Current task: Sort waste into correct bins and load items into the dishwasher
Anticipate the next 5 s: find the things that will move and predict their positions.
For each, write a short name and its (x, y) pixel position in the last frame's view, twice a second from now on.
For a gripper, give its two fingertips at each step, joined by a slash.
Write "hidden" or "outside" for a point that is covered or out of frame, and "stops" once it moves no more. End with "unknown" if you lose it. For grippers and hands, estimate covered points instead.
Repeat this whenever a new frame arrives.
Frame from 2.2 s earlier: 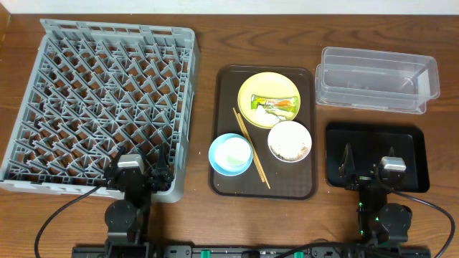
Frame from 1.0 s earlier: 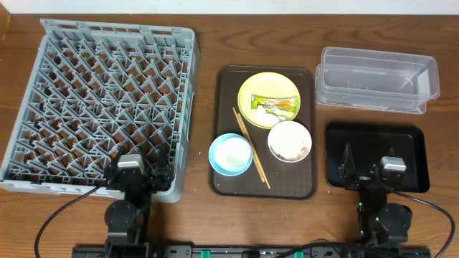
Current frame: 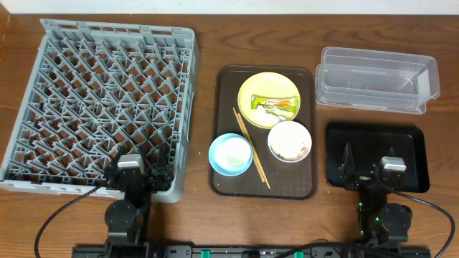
right gripper: (348, 144)/(392, 147) (348, 144)/(392, 147) (349, 144)/(392, 147) (350, 138)/(391, 143) (339, 119)/(376, 118) (313, 114)/(343, 105) (286, 108)/(310, 92) (279, 111)/(296, 98) (272, 114)/(283, 105) (265, 117)/(270, 111) (305, 98)/(317, 100)

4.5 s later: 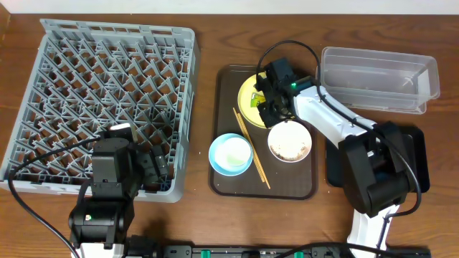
green and orange snack wrapper: (274, 103) (274, 103) (274, 103) (274, 103) (274, 103) (274, 104) (276, 90) (308, 83) (359, 87) (368, 90) (367, 93)
right gripper: (265, 117)/(270, 111) (305, 98)/(317, 100) (345, 80)/(364, 88) (315, 83)/(331, 81) (277, 98)/(289, 84) (271, 109)/(278, 97) (276, 96)/(280, 89) (308, 85)/(312, 82) (358, 80)/(363, 83) (339, 93)/(347, 90) (304, 112)/(315, 99)

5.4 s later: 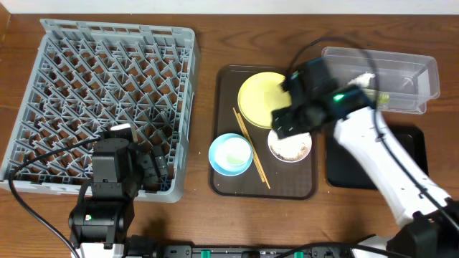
pinkish white bowl: (290, 141) (290, 141) (290, 141) (293, 142) (293, 142) (319, 139) (345, 137) (348, 142) (356, 141) (371, 142) (368, 139)
rice food scraps: (290, 145) hidden hidden hidden hidden hidden (353, 145) (354, 152) (361, 156) (360, 157) (365, 156)
right gripper: (275, 126)/(288, 106) (265, 152)/(278, 143) (268, 154)/(278, 147) (271, 153)/(277, 149) (271, 153)/(277, 149) (300, 141)/(306, 137) (329, 129)/(334, 124) (343, 131)/(348, 126) (363, 129)/(368, 125) (383, 131)/(387, 128) (379, 127)/(383, 124)

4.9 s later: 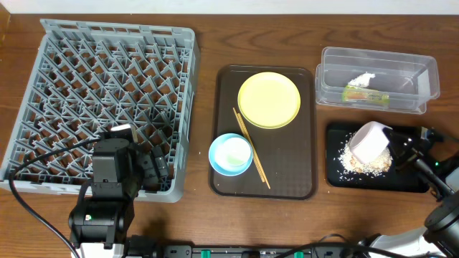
pinkish white bowl: (370, 142) (357, 128) (318, 105) (285, 90) (264, 97) (257, 102) stops
white cup: (234, 152) (234, 152) (234, 152) (234, 152) (234, 152) (234, 152) (235, 150) (239, 145) (245, 111) (240, 111) (239, 115)
left gripper: (113, 152)/(159, 149) (113, 152)/(159, 149) (113, 152)/(159, 149) (113, 152)/(159, 149) (113, 152)/(159, 149) (113, 152)/(159, 149) (113, 152)/(159, 149) (113, 152)/(159, 149) (160, 125)/(191, 130) (206, 107)/(221, 121) (232, 104)/(244, 128)
right gripper: (383, 130)/(387, 127) (361, 116)/(366, 113) (307, 104)/(312, 99) (271, 105)/(274, 100) (248, 116)/(253, 111) (240, 115)/(252, 111) (245, 133)/(256, 128) (247, 139)/(253, 135) (254, 107)/(258, 99) (254, 104)/(257, 95) (256, 108)/(258, 97)

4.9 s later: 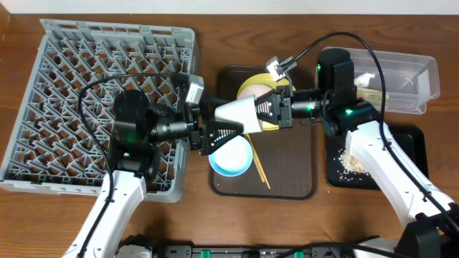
white cup: (239, 115) (240, 115) (245, 121) (208, 110) (172, 99) (139, 124) (131, 142) (134, 147) (137, 151) stops
left gripper: (231, 104)/(243, 128) (234, 104)/(248, 127) (238, 110)/(251, 132) (198, 103)/(215, 118) (157, 96)/(179, 103) (126, 118)/(148, 129) (133, 132)/(153, 145) (169, 129)/(184, 144) (204, 127)/(214, 142) (228, 135)/(234, 148) (242, 151)/(247, 158)
right gripper: (255, 108)/(258, 97) (257, 108)/(260, 96) (259, 109)/(251, 97) (268, 112)/(270, 101) (278, 115)/(289, 105) (296, 116)/(308, 105) (305, 115)/(317, 104) (313, 114)/(324, 103) (322, 114)/(331, 102) stops

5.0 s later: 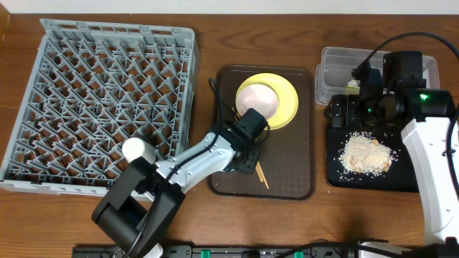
light blue bowl: (229, 153) (224, 146) (209, 122) (183, 101) (154, 93) (145, 103) (138, 118) stops
left gripper: (242, 151)/(247, 158) (240, 147)/(243, 150) (223, 124)/(226, 128) (192, 99)/(196, 103) (155, 83)/(160, 87) (139, 88)/(144, 93) (120, 92)/(123, 108) (106, 93)/(112, 113) (178, 85)/(182, 102) (239, 81)/(252, 99) (261, 99)/(272, 114)
right gripper: (324, 113)/(334, 102) (324, 113)/(334, 102) (324, 113)/(334, 102) (324, 113)/(334, 102) (324, 113)/(334, 102) (324, 113)/(334, 102) (324, 113)/(334, 102) (324, 113)/(334, 102) (333, 116)/(342, 102) (348, 122)/(356, 107) (353, 123)/(361, 108)

